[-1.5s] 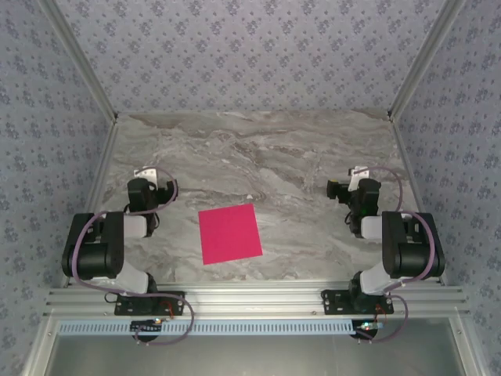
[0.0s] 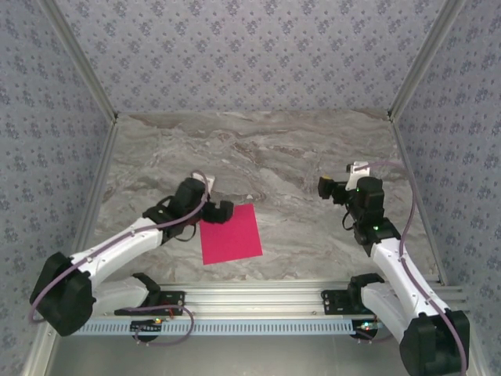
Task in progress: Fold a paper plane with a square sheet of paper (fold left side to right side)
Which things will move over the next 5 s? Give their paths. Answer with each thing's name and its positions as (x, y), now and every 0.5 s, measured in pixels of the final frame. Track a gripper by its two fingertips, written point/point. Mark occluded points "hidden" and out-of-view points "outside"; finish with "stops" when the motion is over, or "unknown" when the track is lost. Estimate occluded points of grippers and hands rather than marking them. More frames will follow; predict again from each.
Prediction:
red square paper sheet: (229, 233) (236, 226) (242, 218) (250, 212) (250, 212) (249, 212) (247, 211) (246, 210) (246, 206) (254, 190) (250, 192)
robot's left gripper: (203, 200)/(228, 205) (209, 228)/(233, 234) (220, 214)/(245, 221) (234, 202)/(258, 210) (222, 215)/(243, 215) (222, 223)/(241, 222) (224, 222)/(240, 221) (220, 220)/(236, 218) (202, 202)/(216, 197) (204, 181)/(214, 184) (225, 183)/(226, 186)
robot's right gripper: (324, 177)/(352, 178) (318, 185)/(347, 185) (317, 185)/(345, 185) (311, 187)/(338, 186) (273, 189)/(299, 188) (255, 196)/(280, 194) (251, 203)/(273, 200) (252, 208)/(262, 207) (248, 203)/(253, 203) (250, 191)/(252, 189) (251, 197)/(252, 192)

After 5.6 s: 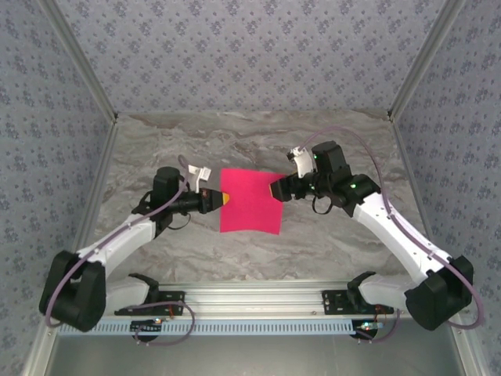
red square paper sheet: (251, 201) (247, 212) (249, 207) (253, 206) (255, 206) (255, 206) (255, 206) (257, 204) stops
robot's left gripper: (228, 197)/(228, 197) (228, 208)/(228, 208) (229, 202)/(231, 201) (237, 197)/(244, 194) (243, 196)/(247, 194) (245, 197)/(246, 196) (244, 197)/(246, 197) (236, 198)/(243, 196) (241, 203)/(250, 200) (245, 201)/(251, 198) (245, 201)/(251, 199)
robot's right gripper: (270, 188)/(287, 180) (264, 198)/(268, 197) (264, 210)/(268, 210) (263, 209)/(268, 210) (262, 204)/(269, 206) (251, 195)/(259, 198) (251, 197)/(251, 197) (260, 196)/(260, 196) (264, 197)/(264, 197) (266, 195)/(270, 195) (282, 193)/(295, 195)

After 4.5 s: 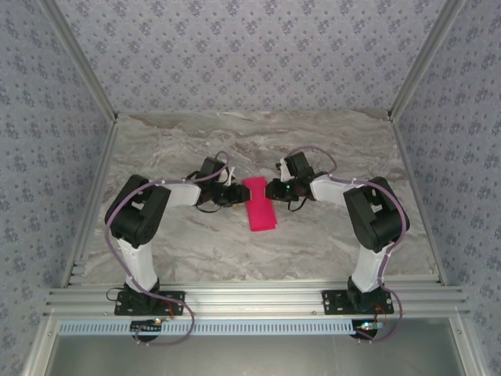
robot's right gripper: (266, 194)/(270, 195) (281, 193)/(295, 195) (282, 195)/(297, 198) (277, 195)/(288, 198) (262, 202)/(267, 203) (262, 204)/(266, 205) (263, 205)/(267, 206) (263, 205)/(268, 206) (263, 205)/(268, 205) (263, 204)/(268, 205) (265, 198)/(273, 199)

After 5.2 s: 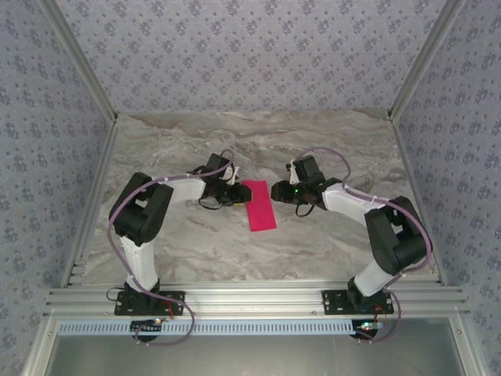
robot's left gripper: (245, 202)/(251, 200) (245, 202)/(251, 200) (245, 202)/(251, 201) (245, 202)/(251, 201) (245, 202)/(252, 200) (239, 193)/(246, 191) (252, 207)/(257, 206) (247, 210)/(252, 209) (244, 204)/(249, 203) (251, 204)/(256, 203) (249, 206)/(254, 205)
robot's right gripper: (272, 194)/(282, 196) (279, 195)/(289, 197) (279, 196)/(288, 198) (263, 205)/(268, 205) stops

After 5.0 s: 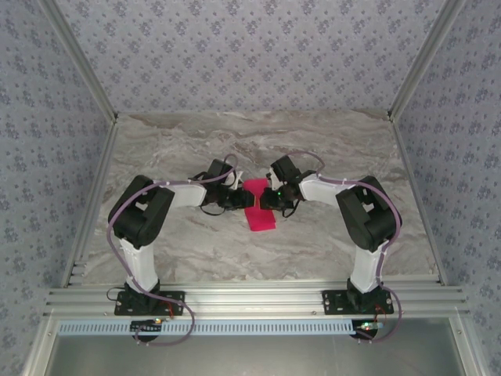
robot's left gripper: (249, 206)/(254, 205) (249, 206)/(254, 205) (249, 206)/(255, 205) (248, 208)/(255, 207) (249, 212)/(255, 211) (252, 225)/(258, 225) (253, 230)/(259, 230) (257, 226)/(263, 226) (258, 234)/(264, 234) (251, 227)/(257, 226) (250, 206)/(255, 205)
robot's right gripper: (261, 207)/(266, 208) (257, 190)/(260, 191) (255, 192)/(259, 193) stops

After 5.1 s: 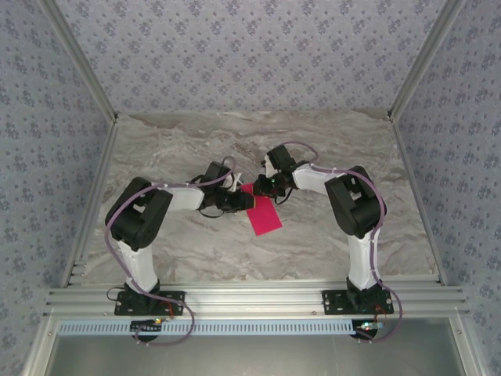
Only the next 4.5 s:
robot's left gripper: (250, 207)/(255, 206) (250, 208)/(254, 207) (250, 208)/(253, 207) (250, 208)/(254, 207) (250, 206)/(256, 205) (247, 197)/(252, 195) (238, 182)/(243, 181) (250, 192)/(255, 190) (246, 187)/(251, 185) (236, 177)/(242, 176)
robot's right gripper: (254, 194)/(258, 195) (252, 193)/(258, 194) (261, 195)/(266, 196) (264, 222)/(269, 222) (265, 222)/(269, 222) (265, 222)/(270, 222) (265, 222)/(270, 222) (265, 222)/(269, 222) (265, 222)/(269, 222) (252, 228)/(258, 228)

